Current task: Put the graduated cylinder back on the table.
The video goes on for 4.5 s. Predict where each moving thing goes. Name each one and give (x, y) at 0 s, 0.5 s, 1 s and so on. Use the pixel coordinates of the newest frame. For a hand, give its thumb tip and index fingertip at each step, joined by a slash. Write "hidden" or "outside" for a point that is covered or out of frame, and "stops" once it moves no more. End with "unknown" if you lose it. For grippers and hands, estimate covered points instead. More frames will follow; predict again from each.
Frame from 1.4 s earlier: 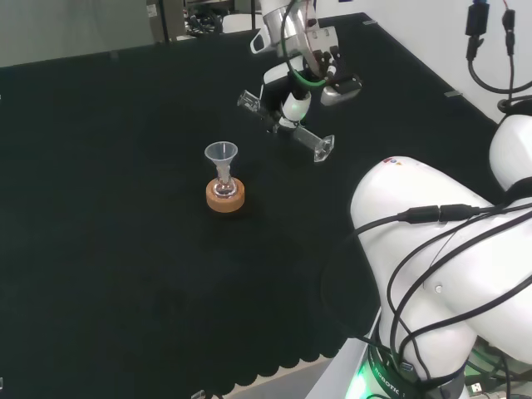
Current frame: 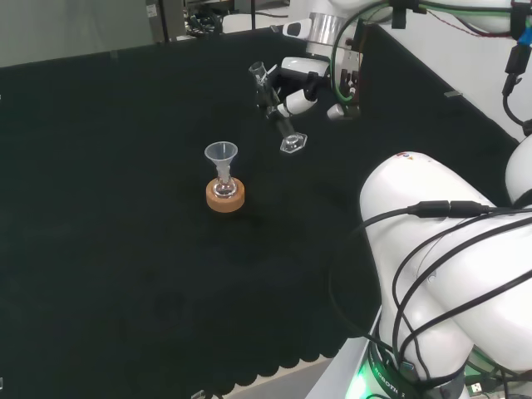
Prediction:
clear graduated cylinder: (277, 107) (274, 110) (276, 115) (276, 119) (275, 122) (275, 123) (276, 121) stops
white and black robot hand: (270, 113)/(261, 93) (267, 116)/(259, 97) (269, 121)/(263, 101) (269, 126)/(264, 106) (267, 127)/(263, 109) (266, 128)/(263, 110) (269, 126)/(263, 107) (271, 124)/(263, 104) (274, 114)/(267, 88) (277, 101)/(273, 68)

